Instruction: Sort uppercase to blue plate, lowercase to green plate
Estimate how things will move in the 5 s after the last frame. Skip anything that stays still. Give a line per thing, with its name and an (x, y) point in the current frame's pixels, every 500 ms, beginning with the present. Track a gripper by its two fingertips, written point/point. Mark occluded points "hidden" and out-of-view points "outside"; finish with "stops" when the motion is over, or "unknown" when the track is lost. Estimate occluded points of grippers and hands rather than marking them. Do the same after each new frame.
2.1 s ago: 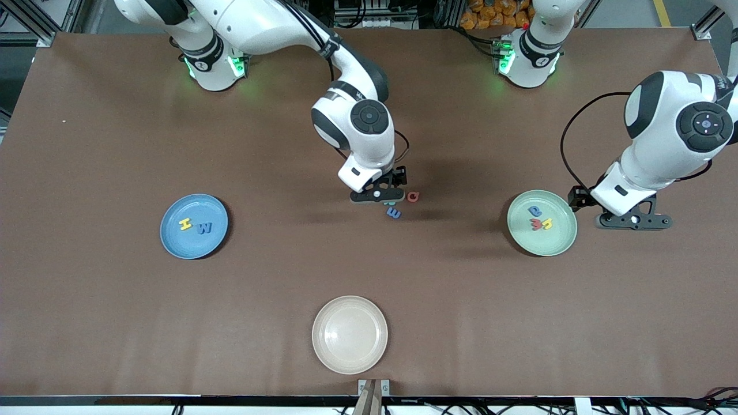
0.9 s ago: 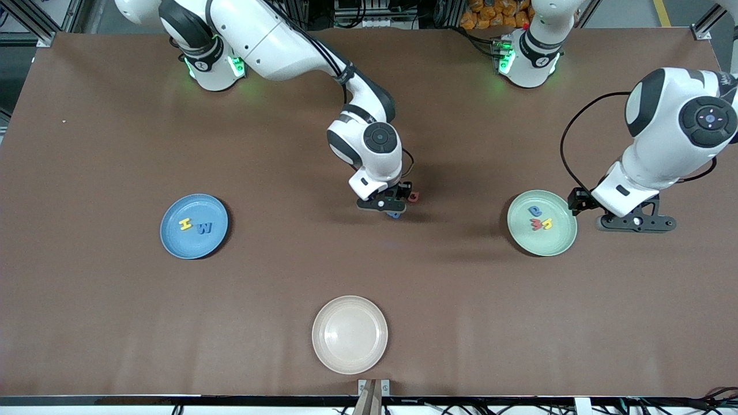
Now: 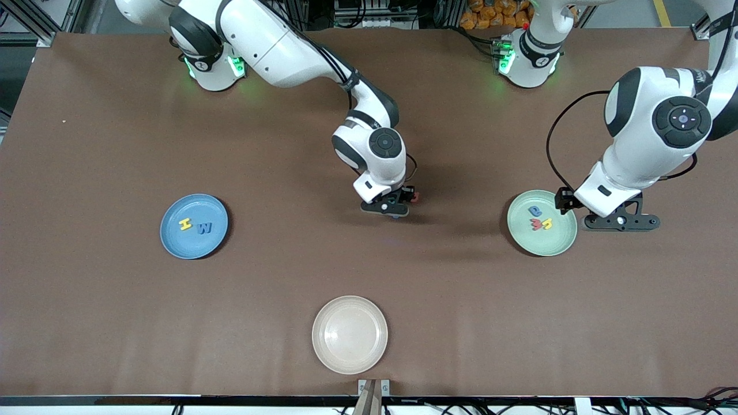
robot's left gripper: (564, 212)/(595, 212) (563, 212)/(594, 211) (560, 211)/(592, 210) (524, 204)/(553, 205) (432, 201)/(457, 209) (410, 206)/(433, 218) (393, 208)/(415, 219) (383, 208)/(404, 220) (383, 210)/(403, 221) (385, 211)/(402, 220) (387, 213)/(398, 219)
robot's right gripper: (379, 200)/(399, 202) (382, 202)/(393, 203) (375, 201)/(387, 203) (311, 208)/(325, 211) (218, 217)/(231, 221) (181, 210)/(193, 213) (186, 201)/(203, 206) (159, 202)/(191, 210) (128, 194)/(163, 203) (112, 188)/(149, 197) (98, 179)/(136, 189)

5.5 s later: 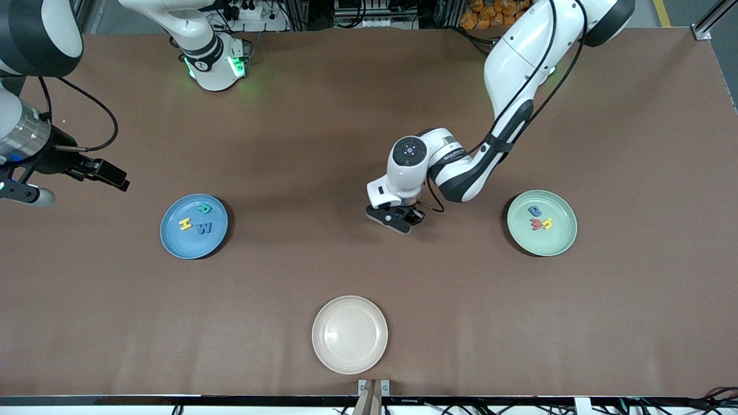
robot's left gripper: (392, 218)/(403, 223) (431, 229)/(444, 234) (491, 230)/(504, 236) (533, 224)/(546, 230) (541, 221)/(556, 226) (539, 220)/(572, 229) (573, 225)/(613, 229) (609, 210)/(655, 211) (641, 182)/(693, 180) (635, 165)/(687, 161) (647, 157)/(701, 153)
robot's right gripper: (87, 177)/(126, 187) (70, 177)/(113, 183) (82, 176)/(126, 179) (166, 178)/(208, 183) (286, 179)/(322, 187) (352, 178)/(384, 187) (378, 179)/(408, 188) (390, 186)/(417, 195) (394, 194)/(419, 201) (397, 197)/(418, 204) (400, 198)/(416, 203)

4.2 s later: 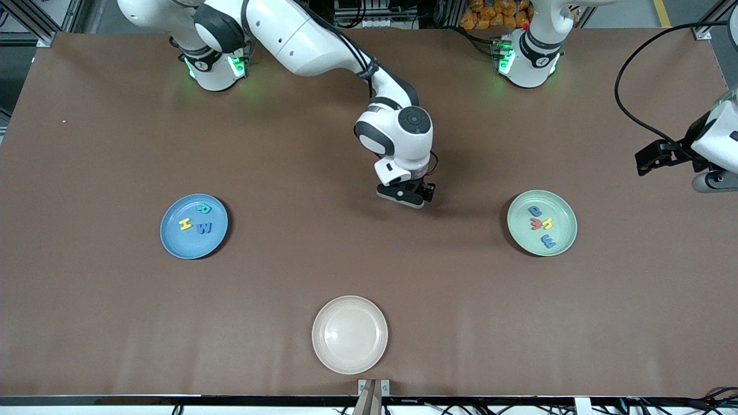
red letter Q: hidden hidden hidden hidden hidden hidden hidden hidden (193, 235) (200, 241) (204, 244)
robot's left gripper: (641, 172)/(692, 168) (635, 159)/(687, 156) (667, 155)/(721, 153) (665, 155)/(717, 150) (659, 158)/(708, 148) (655, 160)/(704, 150) (652, 160)/(701, 151) (655, 160)/(703, 150) (657, 160)/(705, 150) (650, 160)/(699, 151) (646, 162)/(695, 153)
robot's right gripper: (395, 195)/(419, 203) (397, 198)/(417, 204) (403, 196)/(418, 201) (406, 195)/(416, 199) (400, 199)/(410, 202) (359, 211)/(371, 216) (241, 219)/(254, 224) (178, 217)/(190, 221) (164, 216)/(180, 222) (123, 210)/(155, 221) (85, 192)/(122, 201)

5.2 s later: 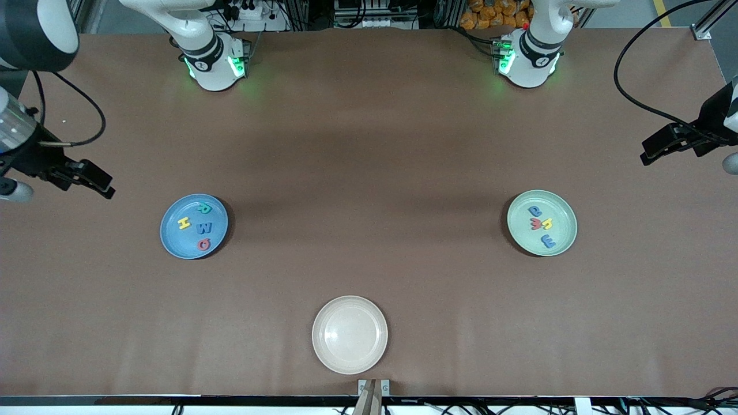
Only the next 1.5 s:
robot's right gripper: (71, 187)/(111, 195) (51, 174)/(95, 179) (58, 165)/(102, 169) (55, 156)/(100, 159)

